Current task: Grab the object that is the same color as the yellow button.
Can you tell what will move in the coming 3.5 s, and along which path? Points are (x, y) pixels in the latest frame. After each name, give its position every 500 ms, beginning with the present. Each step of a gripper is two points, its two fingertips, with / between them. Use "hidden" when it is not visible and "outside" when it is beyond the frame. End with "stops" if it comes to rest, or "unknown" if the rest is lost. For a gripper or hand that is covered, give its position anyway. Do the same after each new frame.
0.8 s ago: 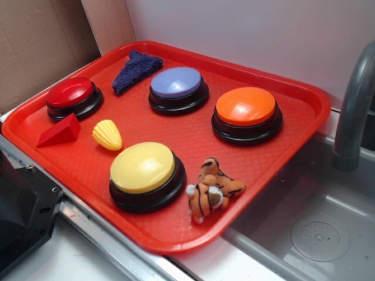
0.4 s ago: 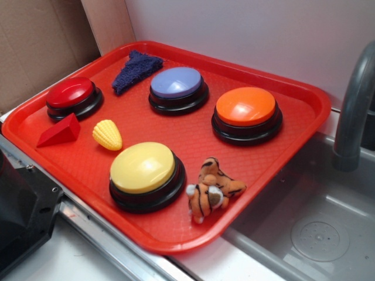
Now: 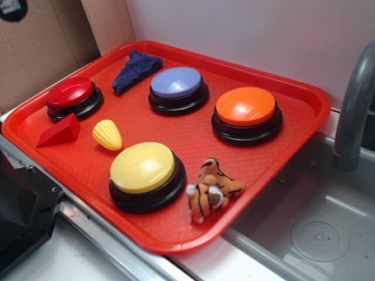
yellow toy corn: (108, 135) (108, 135) (108, 135) (111, 135) (113, 136) (112, 137) (112, 132) (100, 84)
robot's right gripper: outside/(29, 13) (63, 26)/(39, 61) (104, 71)/(69, 101) (108, 109)/(73, 135) (127, 121)/(97, 149) (132, 134)/(102, 160) (138, 134)/(115, 160) (109, 91)/(99, 115)

